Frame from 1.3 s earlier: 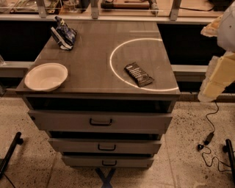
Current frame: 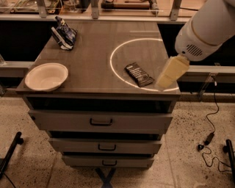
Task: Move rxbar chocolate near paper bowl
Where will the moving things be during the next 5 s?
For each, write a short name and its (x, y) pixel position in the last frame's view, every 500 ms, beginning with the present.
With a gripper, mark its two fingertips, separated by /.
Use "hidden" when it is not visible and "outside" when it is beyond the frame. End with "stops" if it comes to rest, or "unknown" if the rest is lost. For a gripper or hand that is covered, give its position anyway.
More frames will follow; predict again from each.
dark chocolate rxbar: (139, 75) (139, 75) (139, 75) (139, 75) (139, 75) (139, 74) (138, 74) (136, 74) (135, 66) (134, 55) (124, 50)
robot gripper with yellow fingers: (158, 88)/(178, 43) (148, 83)/(170, 46) (142, 82)/(165, 52) (137, 85)/(159, 58) (133, 86)/(153, 62) (130, 86)/(148, 65) (132, 84)/(144, 68) (134, 81)/(141, 72) (134, 72)/(139, 65) (133, 61)/(139, 54) (123, 56)/(129, 48)

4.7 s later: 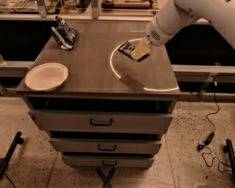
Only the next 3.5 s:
dark chocolate rxbar: (134, 51) (118, 49) (107, 55) (97, 65) (88, 76) (87, 78) (86, 80) (86, 81)
robot gripper with yellow fingers: (133, 58)/(139, 50) (118, 55)/(124, 47) (108, 60)/(113, 53) (99, 71)/(104, 63) (91, 81)/(95, 74) (91, 85)/(98, 69) (91, 89)/(101, 64) (91, 91)/(103, 61)

